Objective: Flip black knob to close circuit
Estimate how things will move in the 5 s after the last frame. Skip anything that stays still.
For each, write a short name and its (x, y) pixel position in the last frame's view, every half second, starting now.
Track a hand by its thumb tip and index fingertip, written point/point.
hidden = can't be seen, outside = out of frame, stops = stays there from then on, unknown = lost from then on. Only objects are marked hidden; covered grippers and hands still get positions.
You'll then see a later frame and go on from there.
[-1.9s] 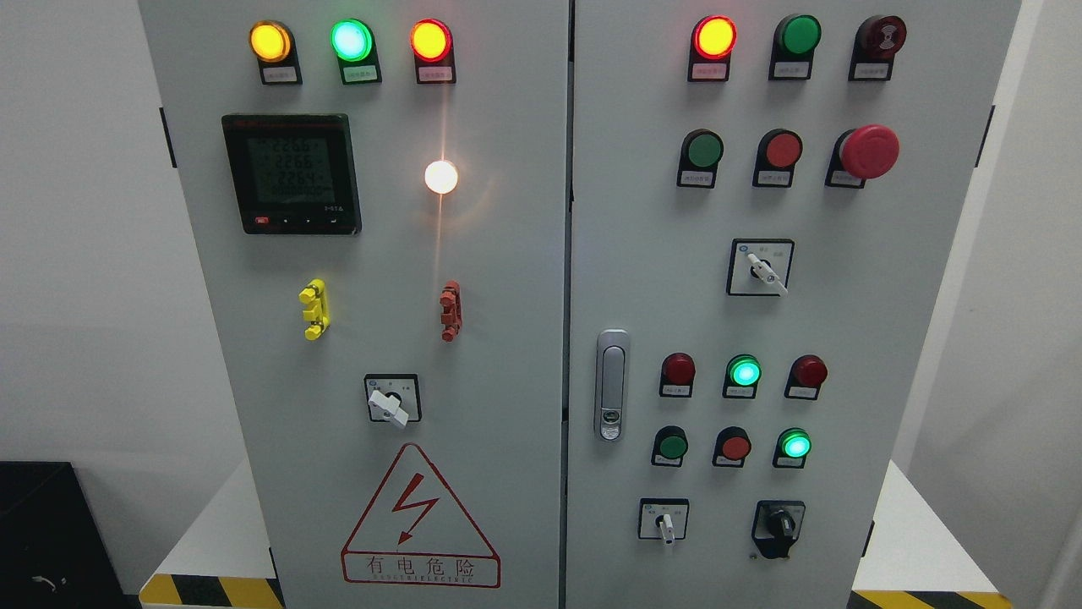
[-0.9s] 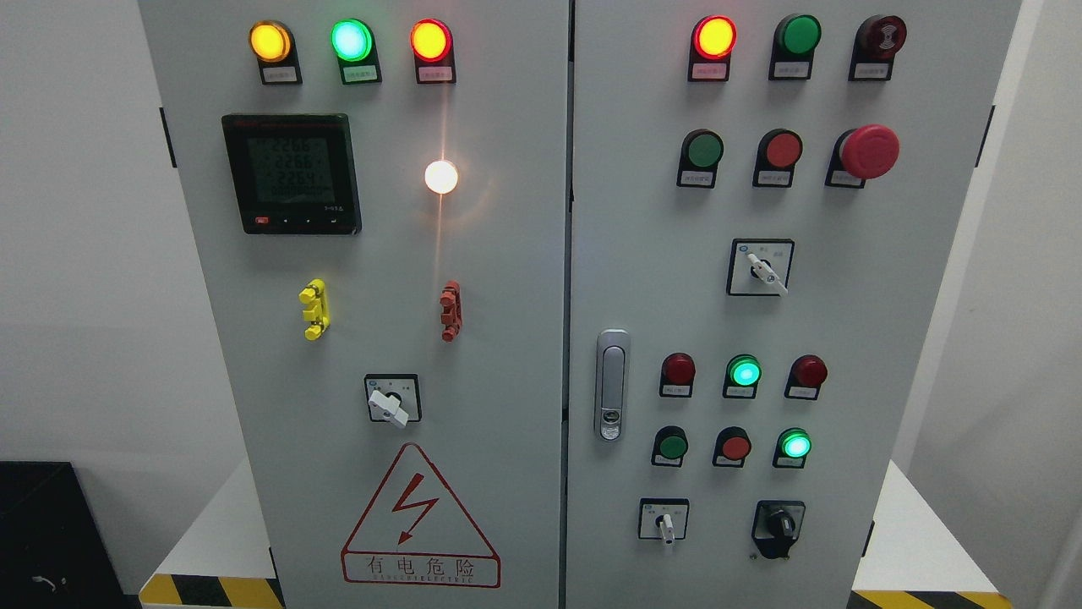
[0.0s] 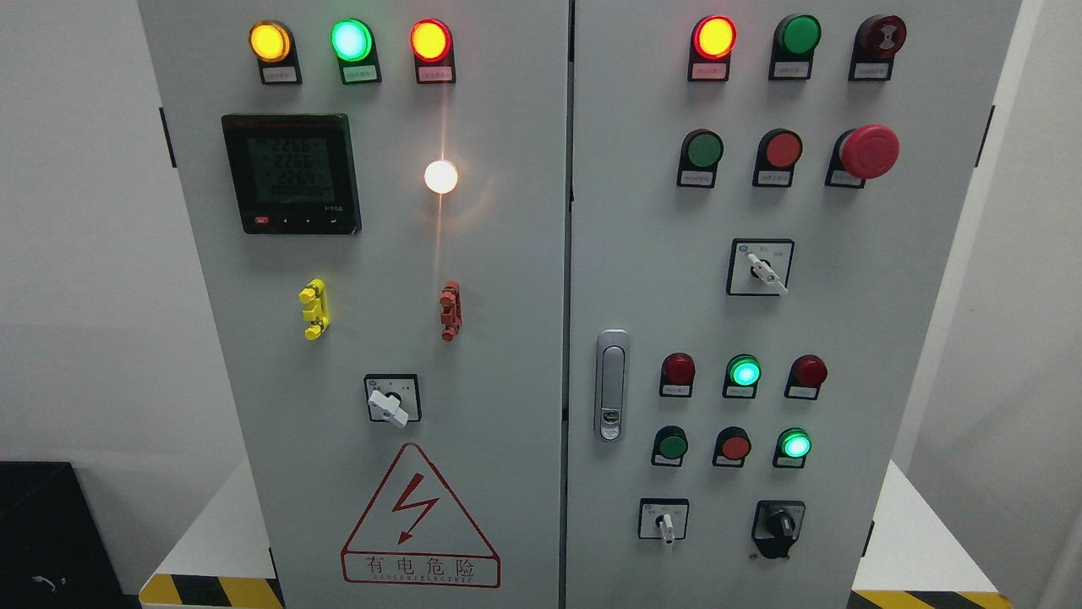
gray robot hand: outside outside outside outside outside outside outside outside (732, 604)/(798, 607) (735, 584)/(801, 599) (741, 560)/(808, 590)

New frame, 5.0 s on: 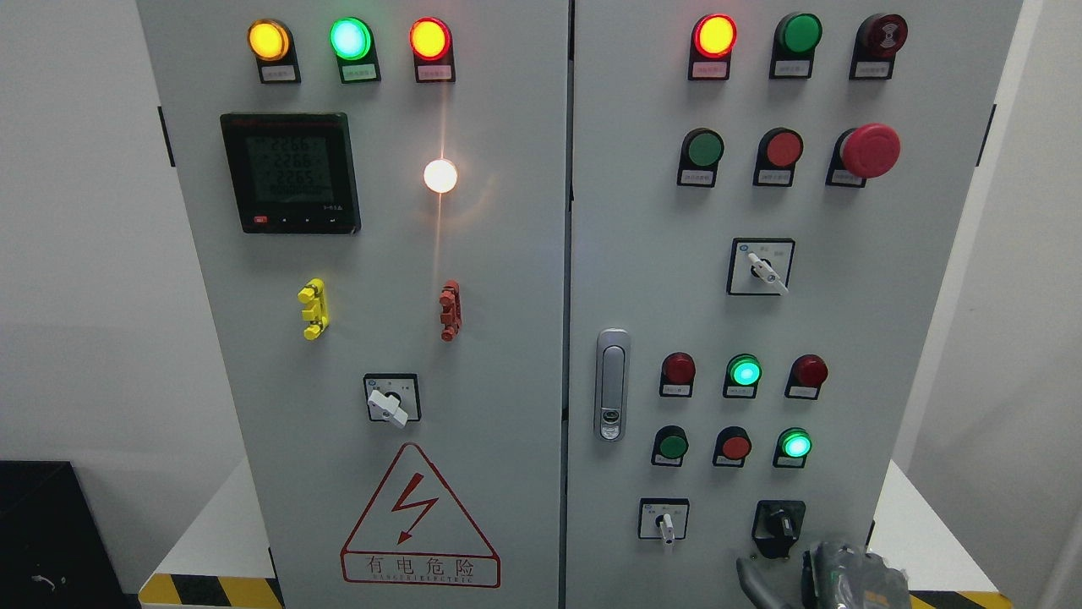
gray robot hand: (741, 560)/(808, 590) (748, 548)/(816, 584) (756, 545)/(823, 584) (762, 545)/(832, 584) (768, 545)/(839, 584) (774, 548)/(847, 585) (786, 552)/(854, 584) stops

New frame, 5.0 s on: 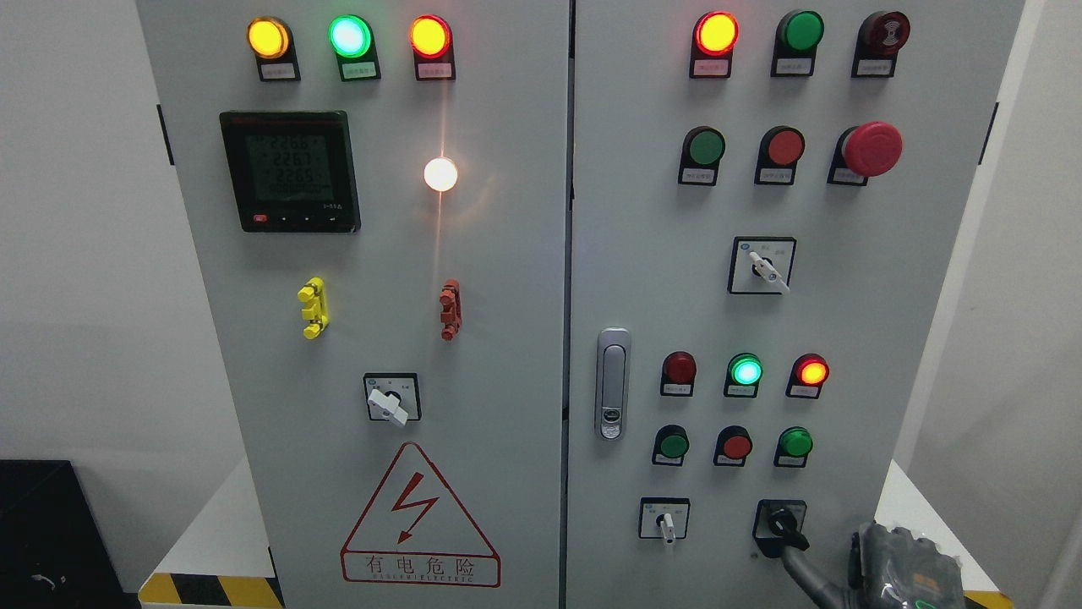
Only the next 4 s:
gray robot hand: (786, 550)/(855, 580) (771, 545)/(844, 580) (764, 545)/(833, 582) (751, 545)/(820, 584) (742, 553)/(811, 590) (751, 570)/(807, 600) (760, 594)/(808, 594) (771, 607)/(813, 593) (782, 607)/(825, 606)

